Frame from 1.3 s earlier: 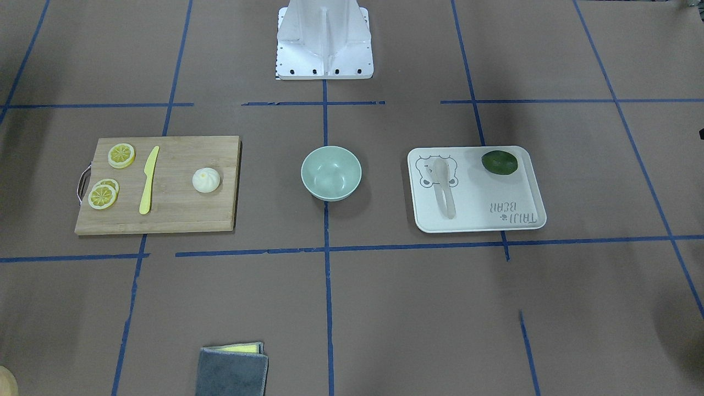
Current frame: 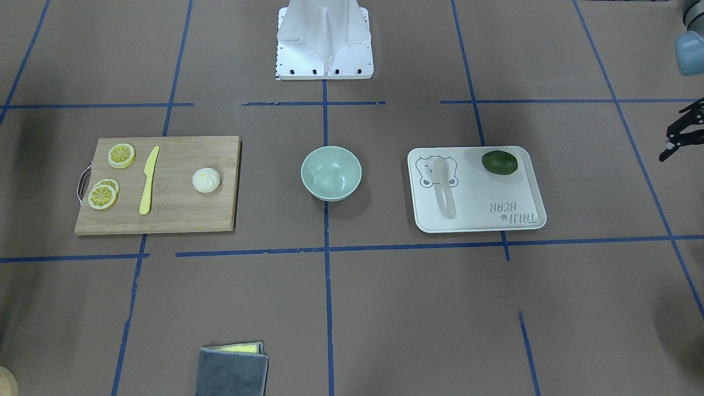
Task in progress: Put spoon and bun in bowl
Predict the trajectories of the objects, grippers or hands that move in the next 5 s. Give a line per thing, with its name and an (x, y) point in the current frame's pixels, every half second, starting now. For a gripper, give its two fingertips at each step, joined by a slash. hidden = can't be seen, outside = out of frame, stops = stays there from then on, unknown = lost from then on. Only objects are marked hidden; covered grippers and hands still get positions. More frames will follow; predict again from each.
white spoon: (444, 186) (444, 186) (444, 186) (444, 186) (444, 186) (444, 186) (429, 186) (402, 187) (375, 188) (362, 187) (349, 187)
robot's left gripper: outside/(661, 163) (669, 190)/(622, 163) (563, 197)/(520, 178) (511, 198)/(471, 192) (470, 202)/(439, 202) (462, 202)/(435, 203) (447, 205)/(441, 205) (433, 201)/(427, 201) (381, 199)/(375, 201) (347, 195)/(341, 197) (355, 189)/(332, 194)
robot's right gripper: outside outside outside (1, 213)/outside (1, 214)/outside (1, 215)/outside outside outside outside (0, 216)/outside (15, 216)/outside

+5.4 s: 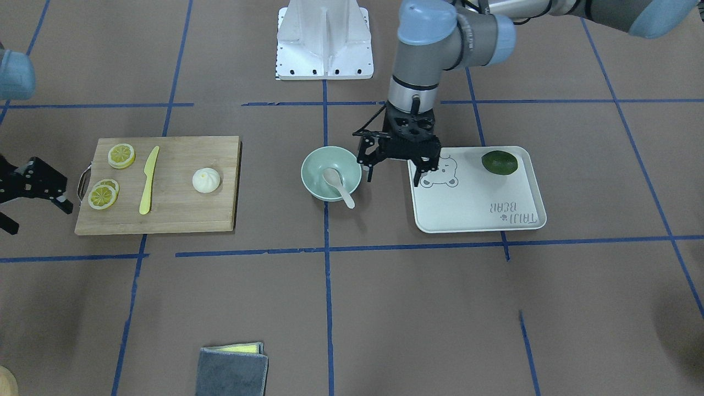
round white bun: (206, 179) (206, 179) (206, 179) (206, 179) (206, 179) (210, 178) (239, 172) (269, 166) (300, 165) (333, 170) (338, 171)
robot's left gripper: (411, 190)/(368, 185) (565, 225)/(514, 206) outside outside outside stops
robot's right gripper: (69, 212)/(18, 231) (136, 190)/(86, 211) (190, 161)/(140, 176) (200, 161)/(154, 174) (218, 171)/(179, 182) (221, 176)/(191, 183) (216, 178)/(200, 182) (250, 171)/(245, 172) (325, 163)/(321, 164) (344, 168)/(328, 168) (339, 172)/(298, 176)

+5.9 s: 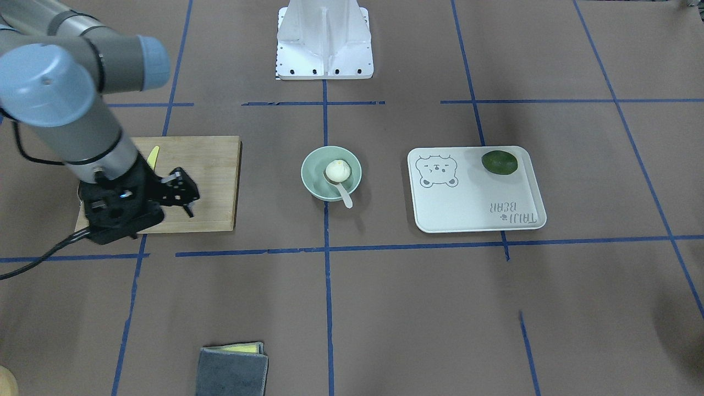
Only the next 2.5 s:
robot's right gripper: (84, 225)/(27, 249) outside outside outside stops

